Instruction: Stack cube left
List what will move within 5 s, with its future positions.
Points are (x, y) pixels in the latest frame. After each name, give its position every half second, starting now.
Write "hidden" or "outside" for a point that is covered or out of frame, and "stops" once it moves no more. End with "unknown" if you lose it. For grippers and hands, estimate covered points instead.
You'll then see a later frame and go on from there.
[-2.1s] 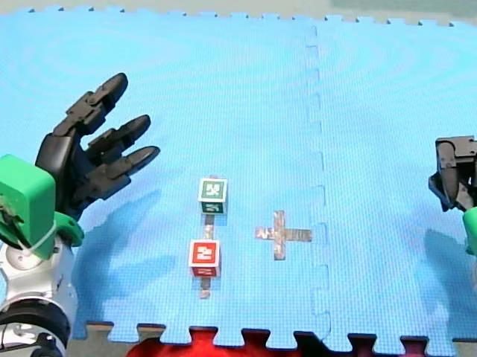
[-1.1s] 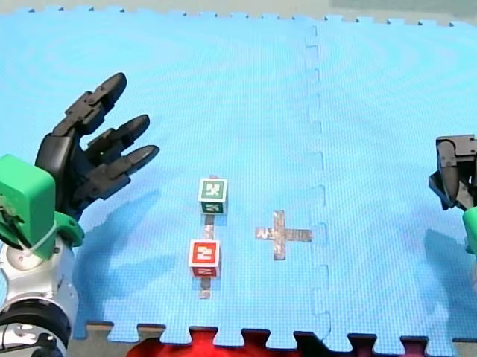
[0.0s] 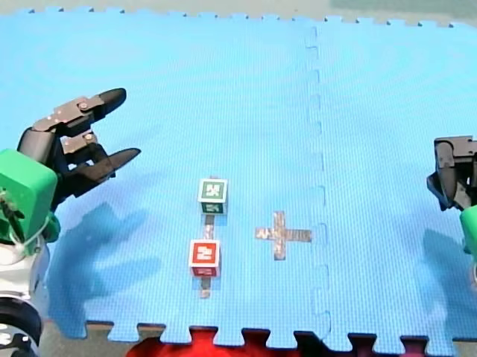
robot's left hand: (123, 161) (112, 195) (113, 200) (121, 212) (143, 242) (150, 246) (152, 241) (156, 246) (181, 262) (190, 263) (179, 264)
robot's right hand: (415, 166) (414, 165) (413, 165) (414, 166) (415, 165) (414, 165) (414, 164) (414, 160) (415, 157) (417, 155) (419, 152)

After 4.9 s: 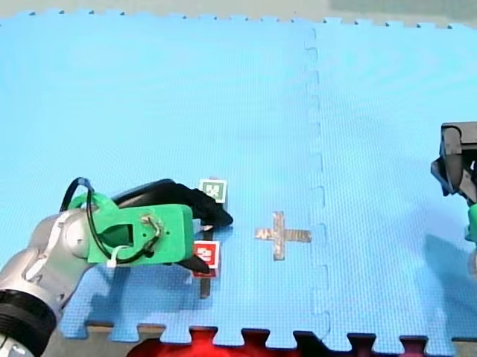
red cube: (204, 258) (204, 258) hidden (177, 278) (174, 278) stops
robot's left hand: (180, 264) (176, 256) (145, 269) (148, 250) (160, 242) (159, 232) (155, 237) (137, 244) (129, 255) (136, 272) (121, 285)

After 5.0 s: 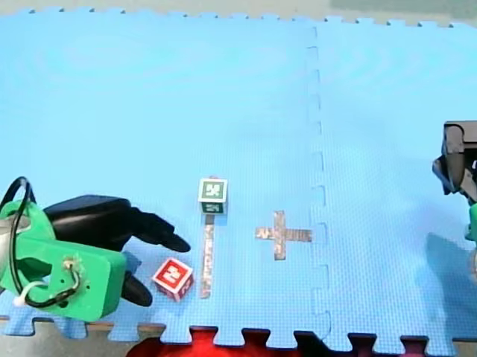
robot's left hand: (121, 285) (126, 294) (145, 284) (156, 257) (162, 252) (153, 278) (144, 288) (140, 292) (117, 291) (114, 289) (131, 287)
robot's right hand: (422, 150) (424, 147) (422, 145) (420, 146) (421, 144) (430, 131) (430, 133) (431, 132) (431, 130) (435, 129) (435, 129)

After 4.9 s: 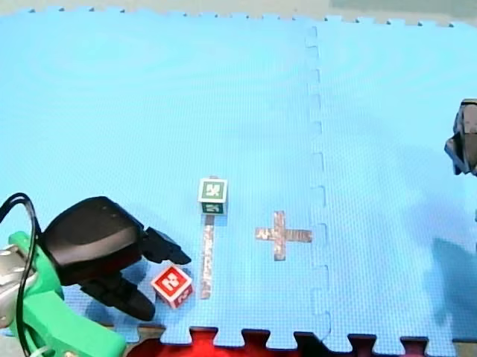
red cube: (172, 285) (171, 285) (168, 284) (166, 276) (165, 268) (162, 266) (185, 240) (192, 213) (203, 213) (223, 216) (233, 201)
robot's left hand: (126, 287) (150, 290) (145, 297) (139, 293) (137, 287) (138, 287) (166, 264) (180, 229) (185, 226) (201, 233) (215, 217)
robot's right hand: (436, 129) (431, 131) (435, 130) (443, 126) (443, 127) (440, 128) (433, 133) (429, 142) (429, 143) (424, 145) (421, 141)

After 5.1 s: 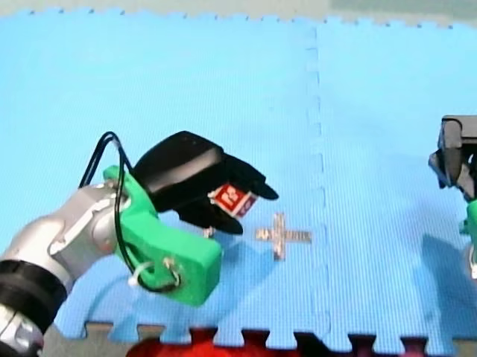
red cube: (234, 198) (249, 167) (261, 190) (263, 192) (258, 196) (253, 204) (254, 210) (269, 206) (278, 205) (281, 207) (279, 212)
robot's left hand: (216, 216) (227, 187) (237, 207) (241, 209) (240, 214) (236, 223) (235, 229) (249, 227) (263, 223) (265, 225) (263, 231)
robot's right hand: (420, 141) (413, 142) (408, 138) (407, 135) (403, 132) (401, 130) (395, 129) (398, 126) (407, 122) (413, 121) (417, 120)

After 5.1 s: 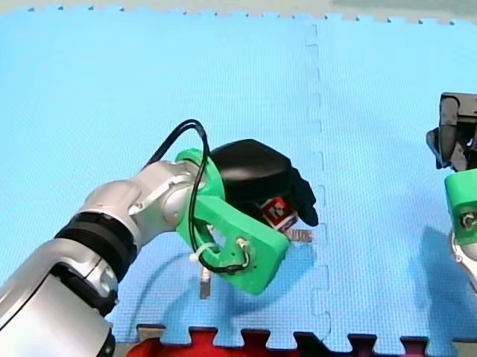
red cube: (278, 213) (267, 223) (263, 227) stops
robot's left hand: (262, 233) (248, 240) (246, 241) (245, 245) (252, 251) (251, 250) (258, 235) (259, 197) (261, 182) (206, 167) (169, 168)
robot's right hand: (416, 121) (414, 121) (411, 121) (406, 122) (402, 122) (401, 120) (409, 120) (431, 115) (427, 117) (426, 119) (429, 121)

